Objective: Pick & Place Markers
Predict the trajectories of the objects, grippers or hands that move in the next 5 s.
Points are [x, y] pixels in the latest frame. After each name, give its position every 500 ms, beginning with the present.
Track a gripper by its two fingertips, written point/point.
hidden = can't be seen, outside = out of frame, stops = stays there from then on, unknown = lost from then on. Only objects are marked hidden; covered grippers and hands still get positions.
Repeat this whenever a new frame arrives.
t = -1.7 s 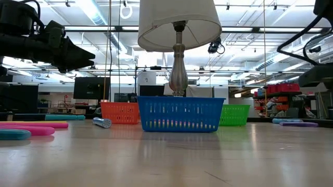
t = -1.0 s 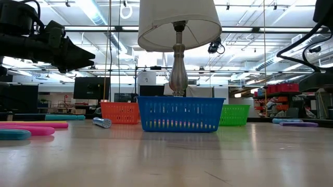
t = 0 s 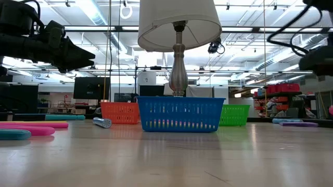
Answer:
pink marker: [332, 110] [325, 89] [317, 74] [295, 85] [271, 82] [254, 81] [239, 79] [226, 83] [223, 92] hidden hidden
robot's right gripper: outside outside [321, 73]/[328, 75] [296, 85]/[301, 88] [269, 82]/[273, 86] [250, 81]/[253, 85] [237, 78]/[240, 81] [224, 81]/[226, 84] [220, 91]/[222, 94] [219, 93]/[223, 99] [218, 93]/[223, 100]

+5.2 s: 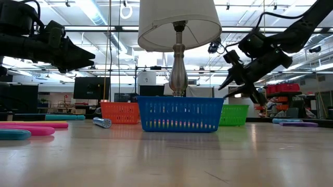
robot's right gripper: [218, 90]/[223, 97] [230, 92]/[235, 98] [243, 89]/[250, 93] [268, 89]/[275, 89] [268, 91]/[275, 91] [268, 91]/[275, 91] [264, 96]/[271, 96] [242, 94]/[248, 94] [250, 97]/[256, 97] [253, 99]/[259, 98] [256, 108]/[261, 107]

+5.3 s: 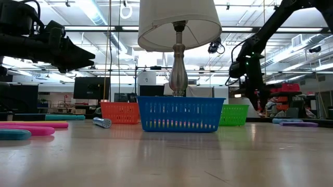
robot's right gripper: [258, 110]/[263, 110] [257, 114]/[263, 113] [266, 118]/[271, 116] [268, 120]/[273, 118] [270, 114]/[277, 111] [271, 117]/[279, 113] [266, 118]/[278, 114] [270, 119]/[282, 114] [269, 122]/[280, 116] [268, 122]/[280, 117] [264, 123]/[276, 120]

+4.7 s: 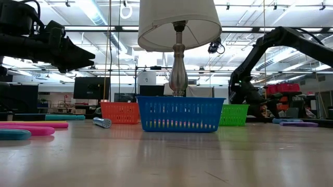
light blue marker: [287, 121] [285, 122] [285, 122] [283, 122] [279, 117] [271, 111] [259, 101] [248, 94] [239, 93] [228, 97] hidden
robot's right gripper: [266, 123]/[278, 119] [261, 123]/[274, 120] [266, 123]/[276, 120] [268, 123]/[273, 122] [268, 121]/[269, 121] [260, 107]/[261, 107] [253, 97]/[254, 97] [241, 93]/[242, 93] [231, 92]/[233, 93] [222, 97]/[223, 97] [213, 99]/[215, 100]

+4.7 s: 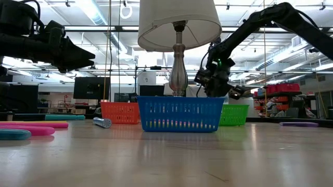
robot's right gripper: [215, 99]/[216, 99] [213, 99]/[216, 100] [213, 99]/[223, 103] [213, 98]/[223, 102] [218, 84]/[226, 89] [228, 80]/[232, 84] [233, 84]/[234, 87] [247, 86]/[249, 89] [283, 97]/[283, 99] [295, 103]/[294, 104] [291, 104]/[290, 104]

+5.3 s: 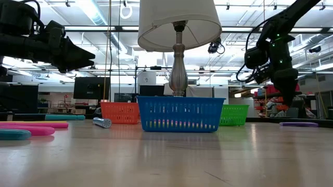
purple marker: [299, 124] [299, 124] [299, 124] [298, 124] [302, 121] [304, 104] [317, 93] [328, 85] hidden hidden [297, 18]
robot's right gripper: [290, 105]/[289, 106] [301, 117]/[299, 117] [303, 127]/[300, 126] [303, 129]/[301, 128] [306, 123]/[305, 123] [309, 106]/[309, 106] [322, 93]/[321, 94] outside outside outside outside

